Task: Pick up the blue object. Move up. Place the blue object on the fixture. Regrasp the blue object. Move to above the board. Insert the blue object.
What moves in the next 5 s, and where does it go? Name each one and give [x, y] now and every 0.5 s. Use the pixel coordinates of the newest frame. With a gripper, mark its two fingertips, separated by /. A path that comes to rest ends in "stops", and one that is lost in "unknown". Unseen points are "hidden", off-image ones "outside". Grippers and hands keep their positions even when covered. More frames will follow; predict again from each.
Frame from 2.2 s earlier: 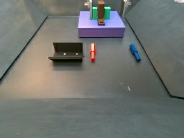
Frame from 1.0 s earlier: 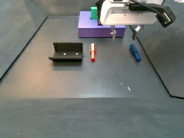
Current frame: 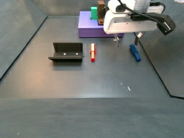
blue peg: [135, 53] [135, 53] [133, 54] [133, 54] [134, 54] [134, 52] [132, 47] [129, 42] [116, 35] [104, 28] [94, 27]
gripper: [116, 46]/[134, 45] [119, 49]/[136, 47] [124, 49]/[132, 48] [124, 48]/[132, 48] [125, 48]/[133, 47] [125, 48]/[133, 47] [128, 38]/[137, 37] [119, 35]/[128, 35] [109, 28]/[118, 28] [99, 19]/[108, 20] [89, 17]/[98, 19]

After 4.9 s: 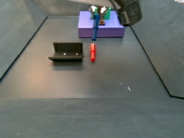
blue peg: [96, 27] [87, 28] [77, 32] [70, 39] [65, 43] [64, 43] [64, 43] [65, 43] [65, 44] stops
gripper: [91, 17]/[101, 19] [82, 18]/[92, 20] [73, 22]/[82, 24] [65, 30]/[75, 32] [61, 33]/[70, 34] [60, 33]/[69, 35] [60, 33]/[69, 35] [60, 33]/[70, 34] [60, 33]/[70, 35] [60, 34]/[70, 35] [61, 33]/[70, 34]

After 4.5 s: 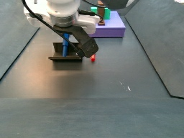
blue peg: [65, 44] [66, 44] [67, 44] [67, 45] [68, 45] [69, 45] stops
gripper: [60, 34]/[70, 35] [61, 33]/[70, 34] [62, 34]/[71, 35] [62, 35]/[71, 36] [63, 34]/[72, 36] [64, 35]/[74, 36] [59, 33]/[79, 35] [58, 23]/[79, 27] [54, 22]/[74, 26] [54, 21]/[74, 26] [55, 20]/[74, 23]

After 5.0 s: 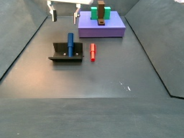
blue peg: [70, 45] [70, 45] [70, 45] [70, 45] [70, 45] [70, 45] [71, 45] [71, 44] [70, 43] [69, 43] [67, 32]
gripper: [55, 20]/[74, 23] [57, 26]/[78, 27] [57, 27]/[78, 28] [57, 33]/[78, 32] [58, 38]/[78, 37] [58, 39]/[79, 38] [59, 40]/[79, 39] [65, 40]/[74, 40] [64, 39]/[74, 38] [64, 38]/[73, 37] [63, 36]/[73, 36]

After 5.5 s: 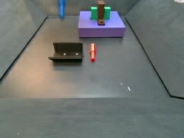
blue peg: [62, 4] hidden hidden hidden hidden hidden hidden hidden [99, 1] [100, 1] [100, 3]

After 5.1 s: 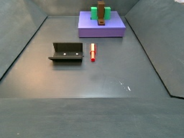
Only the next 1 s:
blue peg: [100, 3] [100, 5] [100, 8]
gripper: outside [96, 3]/[102, 2] [96, 4]/[102, 3]

